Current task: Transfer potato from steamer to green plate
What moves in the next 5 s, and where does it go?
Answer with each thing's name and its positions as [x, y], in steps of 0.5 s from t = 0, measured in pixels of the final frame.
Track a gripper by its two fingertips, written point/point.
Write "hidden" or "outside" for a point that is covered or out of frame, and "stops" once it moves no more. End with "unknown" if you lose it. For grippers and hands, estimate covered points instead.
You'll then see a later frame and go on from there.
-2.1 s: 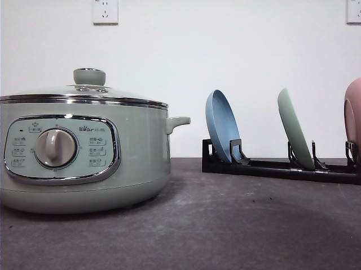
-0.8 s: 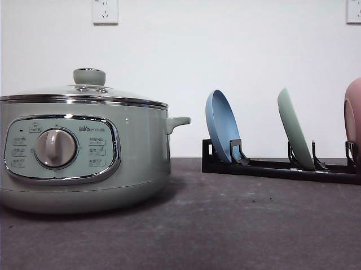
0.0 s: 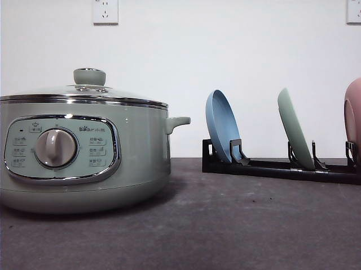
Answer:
green plate: [296, 129] [296, 129] [296, 129] [296, 129] [296, 129] [295, 130] [295, 108] [296, 52] [316, 39] [294, 127] [272, 191]
right gripper: outside outside [291, 6]/[324, 21] [265, 62]/[295, 75] [269, 89]/[294, 98] [273, 96]/[287, 99] [275, 76]/[282, 75] [273, 15]/[279, 14] [285, 8]/[291, 6] [270, 110]/[276, 105] [236, 204]/[241, 195]

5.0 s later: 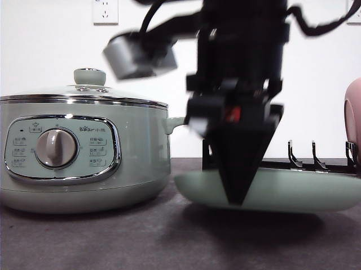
green plate: [272, 191] [270, 218] stops
glass steamer lid: [84, 92] [84, 92] [84, 92] [84, 92] [84, 92] [84, 92] [84, 92] [84, 92] [84, 92] [82, 87] [64, 59]
left gripper: outside outside outside outside outside [68, 38]/[105, 25] [72, 63]/[110, 53] [76, 82]/[109, 76] [77, 84]/[104, 83] [75, 78]/[102, 76] [51, 45]/[79, 42]
right gripper: [236, 204]/[241, 195] [233, 230]/[240, 213] [228, 187]/[239, 172] outside outside outside outside outside outside outside [161, 0]/[194, 5]

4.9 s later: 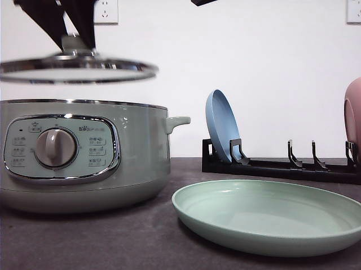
glass steamer lid: [76, 65] [34, 45] [17, 42] [11, 40] [10, 39] [10, 39] [10, 39] [10, 39] [10, 39] [13, 38] [18, 35]
orange-brown potato: hidden hidden hidden hidden hidden hidden hidden hidden [177, 2] [222, 9] [264, 60]
left gripper: [65, 52]/[92, 48] [24, 30]/[52, 30] outside outside outside outside outside outside outside outside [0, 12]/[5, 11]
right gripper: [161, 0]/[195, 5] [158, 0]/[192, 5] [152, 0]/[187, 7] [108, 7]/[149, 31] [75, 69]/[119, 86] [71, 113]/[112, 121] [75, 137]/[108, 142] [77, 141]/[107, 145] outside [230, 13]/[272, 11] [239, 65]/[284, 61]

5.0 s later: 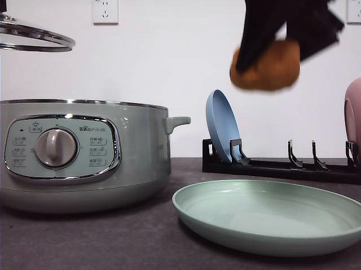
glass steamer lid: [18, 35] [23, 33] [31, 33] [51, 36] [70, 41] [81, 78] [84, 88] [82, 88] [83, 90] stops
orange-brown potato: [265, 65] [267, 154] [269, 195] [268, 198] stops
left gripper: [0, 12]/[5, 11] [0, 11]/[16, 10] [6, 12]/[29, 10] [29, 17]/[56, 14] [52, 24]/[82, 21] [72, 64]/[101, 62] [77, 77]/[105, 75] [75, 77]/[102, 76] [76, 81]/[103, 80] [77, 85]/[104, 83] [74, 85]/[106, 81]
right gripper: [240, 71]/[285, 66] [239, 156]/[285, 151] [240, 179]/[286, 176] [233, 105]/[283, 113] [227, 35]/[281, 54] outside outside outside outside outside outside

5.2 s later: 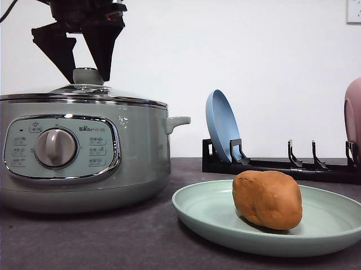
left gripper: [73, 85]/[107, 80] [64, 13]/[96, 2] outside outside outside outside outside outside outside outside outside

